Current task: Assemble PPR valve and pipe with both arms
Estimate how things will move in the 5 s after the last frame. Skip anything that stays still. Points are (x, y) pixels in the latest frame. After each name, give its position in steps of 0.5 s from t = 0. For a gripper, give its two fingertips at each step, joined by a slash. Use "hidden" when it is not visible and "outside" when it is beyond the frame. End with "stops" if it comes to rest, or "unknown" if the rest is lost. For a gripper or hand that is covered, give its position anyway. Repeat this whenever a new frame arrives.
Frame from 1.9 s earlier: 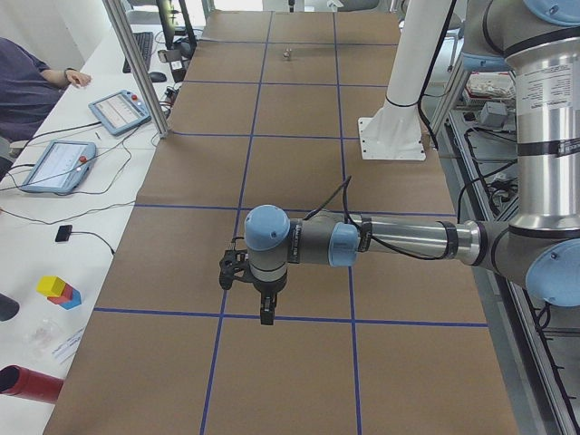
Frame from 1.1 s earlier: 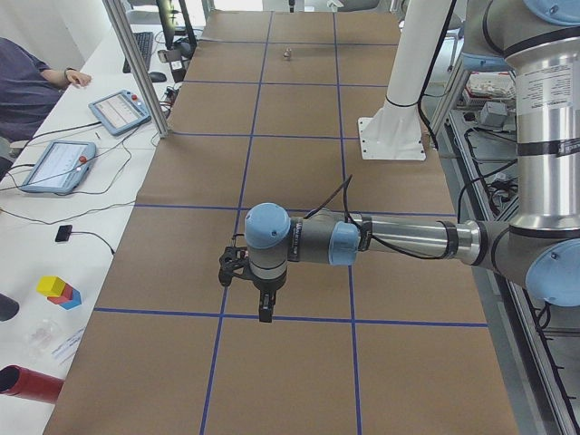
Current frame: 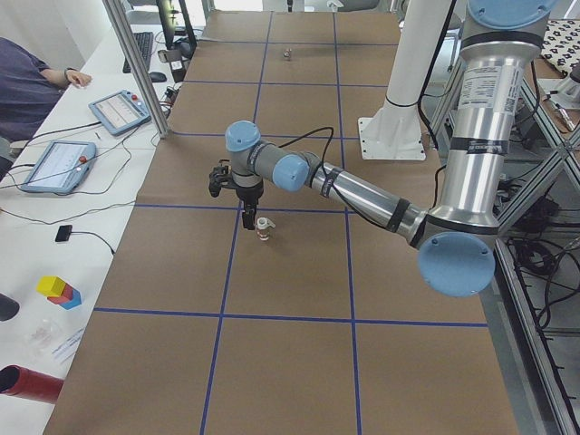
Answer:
white PPR valve with handle: (265, 228) (265, 228) (265, 228) (265, 228) (264, 229) (264, 209) (264, 175) (267, 139) (271, 116) (270, 122) (270, 127)
robot's left gripper: (252, 227)/(256, 204) (255, 225)/(258, 204) (256, 233)/(260, 213) (259, 235)/(262, 216) (261, 233)/(262, 221) (263, 226)/(264, 217) (260, 185)/(261, 177) (264, 130)/(264, 123) (265, 112)/(266, 106) (265, 123)/(266, 116) (268, 127)/(269, 120)

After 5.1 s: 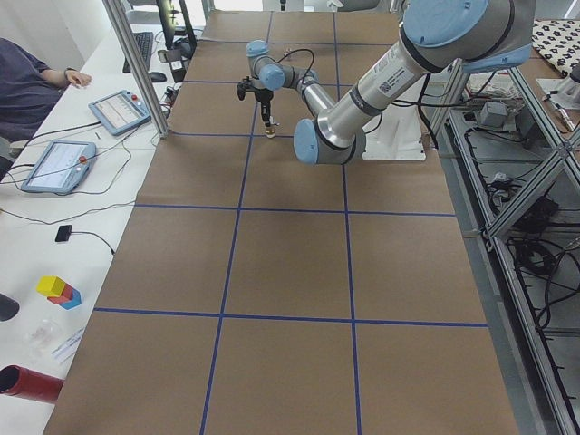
robot's left gripper: (268, 127)/(269, 121) (268, 130)/(269, 121) (265, 127)/(267, 113) (256, 126)/(259, 110) (246, 149)/(253, 132) stops
robot's right gripper: (283, 14)/(284, 8) (283, 14)/(284, 7) (282, 14)/(283, 8) (278, 21)/(278, 14) (278, 38)/(277, 31) (282, 50)/(281, 42) (286, 55)/(284, 47) (288, 59)/(286, 52) stops

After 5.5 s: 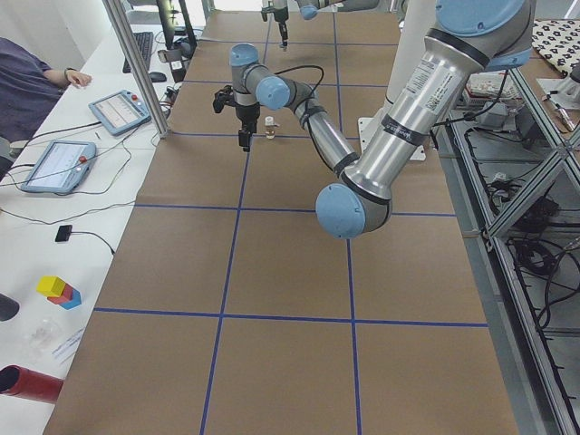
small metal pipe fitting: (284, 45) (267, 46) (251, 49) (256, 72) (260, 95) (263, 106) (264, 109) (265, 111) stops
robot's left gripper: (247, 151)/(254, 134) (245, 159)/(253, 142) (231, 194)/(243, 176) (231, 212)/(243, 193) (230, 218)/(242, 200) stops
robot's right gripper: (286, 50)/(285, 48) (264, 42)/(264, 40) (249, 55)/(250, 53) (251, 83)/(253, 80) (260, 102)/(260, 98) (262, 108)/(262, 104) (263, 111)/(263, 107) (264, 112)/(264, 108) stops

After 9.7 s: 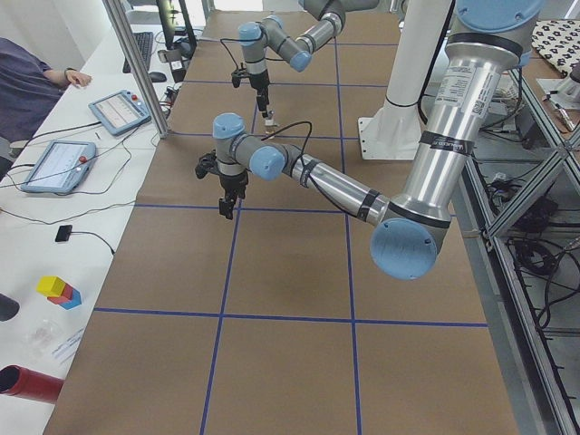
robot's left gripper: (230, 218)/(241, 199) (228, 220)/(240, 201) (219, 245)/(234, 223) (222, 299)/(235, 270) (227, 321)/(239, 291) (227, 309)/(238, 278) (232, 310)/(242, 279) stops
robot's right gripper: (264, 118)/(265, 107) (249, 84)/(253, 74) (247, 37)/(249, 28) (262, 14)/(261, 7) (272, 16)/(271, 8) (281, 20)/(280, 13) (281, 21)/(281, 13) (285, 15)/(285, 8) (286, 10)/(287, 3) stops

